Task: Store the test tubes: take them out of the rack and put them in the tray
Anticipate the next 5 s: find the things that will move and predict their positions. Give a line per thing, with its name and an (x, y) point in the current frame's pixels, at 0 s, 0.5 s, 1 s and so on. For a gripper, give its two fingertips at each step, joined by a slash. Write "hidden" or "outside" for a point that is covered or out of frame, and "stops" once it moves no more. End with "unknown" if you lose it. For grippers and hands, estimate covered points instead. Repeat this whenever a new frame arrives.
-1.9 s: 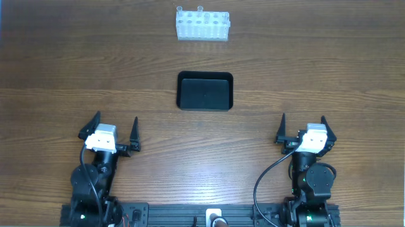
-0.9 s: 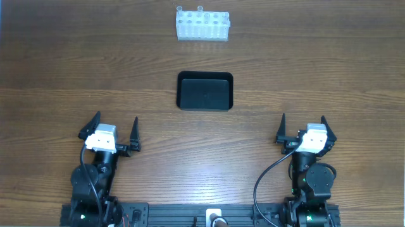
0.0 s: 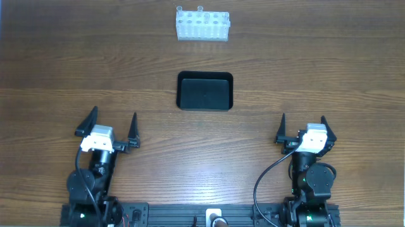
robot's left gripper: (98, 106)/(134, 112) (104, 42)/(142, 52) (151, 3)/(182, 9) (159, 3)/(190, 5) (163, 4)/(192, 5) (169, 7)/(191, 8) (175, 8)/(188, 8) (180, 7)/(187, 7) (182, 7)/(185, 7) (182, 7)/(185, 7) outside

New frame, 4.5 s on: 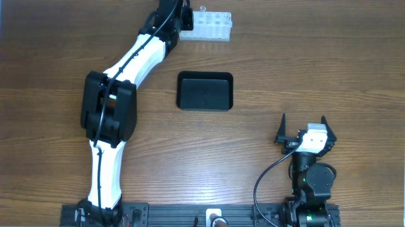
clear test tube: hidden hidden (188, 55) (187, 70) (187, 84) (187, 91) stops
robot's left gripper: (182, 7)/(185, 7) outside (183, 43)/(187, 42) (189, 70)/(192, 70) (187, 74)/(190, 73) (187, 77)/(190, 77) (185, 77)/(190, 77) (177, 32)/(196, 31) outside outside/(205, 9) (180, 2)/(207, 12)

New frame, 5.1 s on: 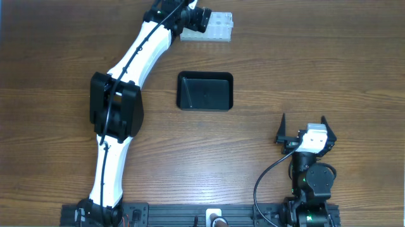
robot's left gripper: (181, 4)/(207, 14) outside/(208, 10) outside/(209, 6) outside/(207, 6) (194, 3)/(207, 8) (196, 4)/(206, 8) (199, 5)/(206, 8) (202, 6)/(205, 8) (203, 6)/(205, 8) outside outside

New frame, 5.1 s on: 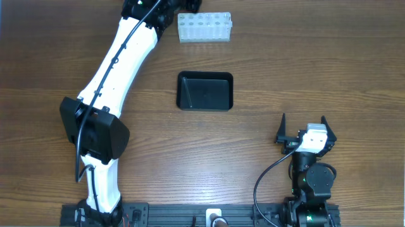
clear test tube: hidden hidden (200, 78) (197, 89) (196, 91) (196, 92) stops
robot's left gripper: outside (205, 35)/(209, 36) (201, 66)/(204, 67) (198, 72)/(201, 72) (197, 73)/(200, 74) (196, 78)/(199, 78) (194, 77)/(203, 78) (175, 12)/(212, 13) outside (87, 53)/(124, 53) (90, 104)/(126, 107)

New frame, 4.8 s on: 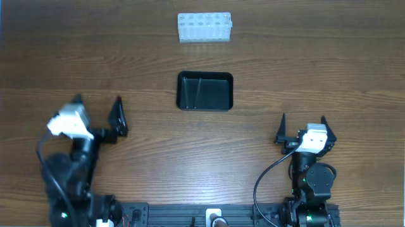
robot's left gripper: (81, 94)/(118, 96) (94, 107)/(130, 112) (103, 110)/(137, 117) stops
robot's right gripper: (285, 115)/(321, 116) (285, 115)/(321, 116) (285, 115)/(321, 116) (285, 115)/(321, 116) (285, 115)/(321, 116) (282, 115)/(318, 116) (278, 116)/(312, 115) (290, 108)/(328, 111) (281, 81)/(317, 79) (245, 41)/(276, 37) (194, 40)/(222, 30)

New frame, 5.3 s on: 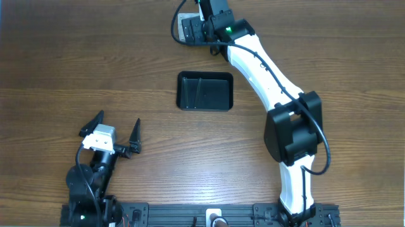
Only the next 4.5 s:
robot's right gripper: (188, 28)/(217, 21) (187, 21)/(216, 15) (190, 20)/(218, 16) (195, 20)/(215, 17) (200, 21)/(214, 19) (206, 20)/(213, 19) (207, 20)/(211, 19) (209, 20)/(210, 20) outside (229, 28)/(230, 28)

